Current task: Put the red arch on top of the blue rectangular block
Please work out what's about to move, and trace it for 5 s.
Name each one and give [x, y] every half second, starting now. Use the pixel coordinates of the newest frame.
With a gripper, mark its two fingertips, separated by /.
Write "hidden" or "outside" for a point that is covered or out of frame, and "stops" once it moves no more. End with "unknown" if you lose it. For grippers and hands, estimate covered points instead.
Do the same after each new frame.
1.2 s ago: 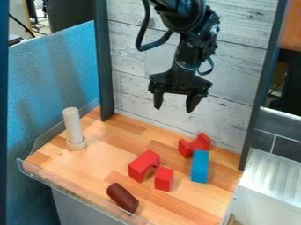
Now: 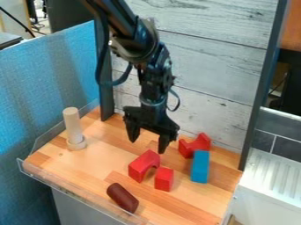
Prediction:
red arch block: [144, 165] [144, 165] [143, 166] [139, 165] [141, 156] [157, 141] [183, 142] [198, 151] [202, 158] [203, 156] [203, 155]
black robot gripper: [133, 142]/[161, 153] [130, 150]/[155, 164] [132, 156]/[156, 170] [129, 160]/[150, 172] [132, 153]/[152, 161] [147, 140]/[169, 145] [171, 142]/[194, 146] [186, 152]/[209, 155] [190, 158]/[213, 163] [191, 156]/[214, 161] [187, 162]/[214, 168]

